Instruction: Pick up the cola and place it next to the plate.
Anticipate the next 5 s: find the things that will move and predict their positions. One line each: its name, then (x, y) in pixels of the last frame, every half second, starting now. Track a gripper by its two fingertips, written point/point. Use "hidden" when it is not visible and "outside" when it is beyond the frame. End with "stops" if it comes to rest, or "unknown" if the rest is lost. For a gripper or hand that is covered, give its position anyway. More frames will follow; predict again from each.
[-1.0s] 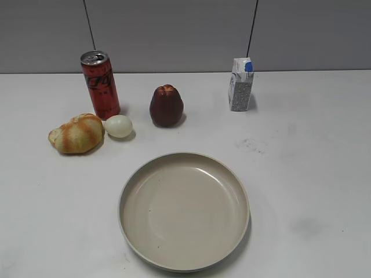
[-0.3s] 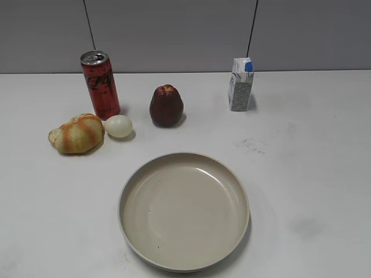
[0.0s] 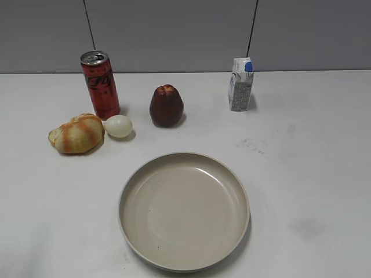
red cola can: (101, 85) (101, 85) (101, 85) (101, 85) (101, 85) (97, 59) (181, 61) (259, 99) (283, 151) (271, 166) (273, 169)
robot's left gripper: outside outside (75, 39)/(105, 46) (86, 53)/(114, 61) (92, 67)/(116, 73) (85, 40)/(108, 47) (174, 14)/(200, 20) (269, 79)/(299, 94) (282, 118)/(310, 139) (274, 133)/(299, 155) (273, 142)/(298, 163)

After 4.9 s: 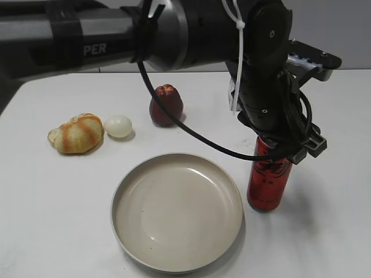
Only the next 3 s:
robot's left gripper: (273, 141)/(298, 163) (265, 144)/(297, 172) (224, 21)/(262, 42) (45, 64)/(79, 72) outside outside outside

